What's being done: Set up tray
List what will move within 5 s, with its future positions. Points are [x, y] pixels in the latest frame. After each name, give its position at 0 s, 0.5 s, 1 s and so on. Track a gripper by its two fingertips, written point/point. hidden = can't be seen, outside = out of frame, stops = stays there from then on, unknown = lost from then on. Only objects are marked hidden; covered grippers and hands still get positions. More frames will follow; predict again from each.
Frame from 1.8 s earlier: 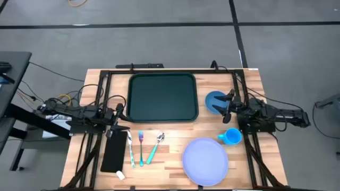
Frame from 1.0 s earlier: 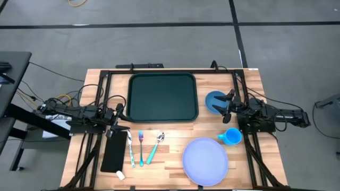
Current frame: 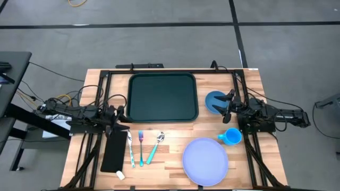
blue cup: [231, 136] [231, 136] [231, 136] [231, 136] [231, 136] [231, 136] [231, 136] [231, 136] [212, 115] [197, 96] [186, 81]
robot's left gripper: [132, 122]/[129, 127] [132, 114]/[131, 116] [130, 103]/[129, 102] [130, 104]/[130, 103] [132, 107]/[131, 107] stops
robot's right gripper: [212, 105]/[214, 97] [212, 105]/[214, 97] [222, 86]/[221, 87] [217, 101]/[219, 100] [225, 127]/[230, 124] [231, 143]/[236, 139] [228, 143]/[232, 139] [230, 144]/[232, 142] [219, 136]/[219, 136] [192, 98]/[192, 98] [185, 85]/[185, 85]

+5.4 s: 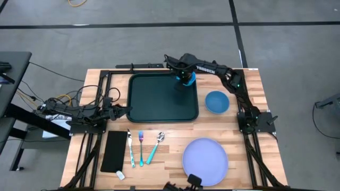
purple plate: [205, 161] [205, 161] [205, 161] [205, 161] [205, 161] [205, 161] [200, 163] [188, 151] [174, 121] [173, 102] [176, 101]
robot's right gripper: [186, 83]/[186, 83] [183, 82]/[185, 79] [183, 92]/[185, 86] [211, 123]/[216, 119] [222, 147]/[227, 144] [221, 153]/[225, 150] [219, 156]/[219, 156] [204, 145]/[204, 145] [191, 110]/[191, 110] [189, 95]/[189, 95] [193, 95]/[194, 94]

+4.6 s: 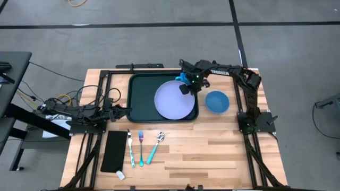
blue bowl: [217, 102] [217, 102] [217, 102] [217, 102] [217, 102] [217, 102] [217, 102] [198, 92] [188, 96] [179, 100] [177, 102]
robot's right gripper: [191, 95]/[191, 95] [193, 95]/[195, 93] [192, 89]/[198, 86] [205, 105]/[209, 101] [207, 113]/[211, 109] [207, 113]/[211, 110] [208, 110]/[208, 110] [194, 101]/[194, 101] [182, 103]/[182, 103] [179, 111]/[179, 111] [178, 112]/[178, 108]

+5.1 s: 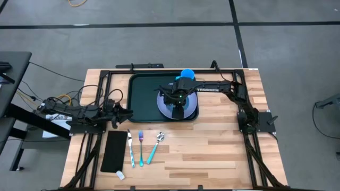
black napkin with white tag: [114, 152] [114, 152] [114, 152] [114, 152] [116, 150] [119, 145] [126, 132] [135, 113] [141, 103] [143, 101] [143, 101]
robot's left gripper: [133, 112]/[132, 115] [119, 120]/[119, 124] [116, 130]/[116, 136] [121, 133]/[120, 138] [121, 135]/[121, 136] [120, 129]/[120, 129] [128, 117]/[128, 117] [141, 100]/[141, 100] [143, 90]/[143, 90] [146, 87]/[146, 87] [148, 83]/[149, 87]
robot's right gripper: [177, 112]/[178, 107] [176, 107]/[178, 99] [189, 105]/[192, 98] [195, 103]/[199, 96] [196, 104]/[199, 97] [196, 103]/[199, 96] [196, 102]/[199, 95] [196, 102]/[199, 95] [196, 101]/[199, 94] [195, 98]/[199, 91] [197, 103]/[201, 96]

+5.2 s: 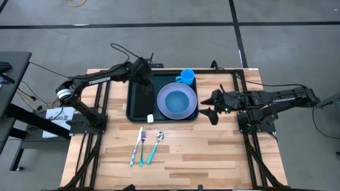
iridescent fork: [142, 148] [142, 148] [142, 148] [142, 148] [142, 148] [142, 148] [146, 146] [140, 122] [135, 103] [139, 101] [140, 100]
robot's left gripper: [149, 79]/[151, 84] [141, 101]/[145, 104] [138, 137]/[143, 139] [140, 149]/[146, 150] [140, 150]/[145, 151] [143, 149]/[143, 149] [147, 148]/[147, 148] [138, 119]/[138, 119] [137, 102]/[137, 102] [139, 102]/[140, 102] [139, 101]/[141, 101]
robot's right gripper: [198, 111]/[200, 103] [207, 122]/[209, 115] [207, 120]/[209, 112] [207, 118]/[209, 111] [207, 118]/[209, 111] [207, 118]/[209, 110] stops

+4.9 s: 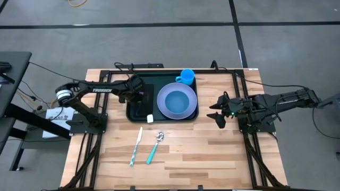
teal-handled spoon: [155, 147] [155, 147] [155, 147] [155, 147] [155, 147] [153, 136] [149, 116] [144, 97] stops
robot's left gripper: [139, 102]/[141, 101] [151, 114]/[154, 115] [150, 144]/[153, 145] [153, 147]/[157, 149] [153, 150]/[157, 152] [153, 149]/[153, 149] [152, 137]/[153, 137] [145, 98]/[146, 98] [145, 102]/[146, 102] [143, 100]/[146, 100] [142, 97]/[146, 97]

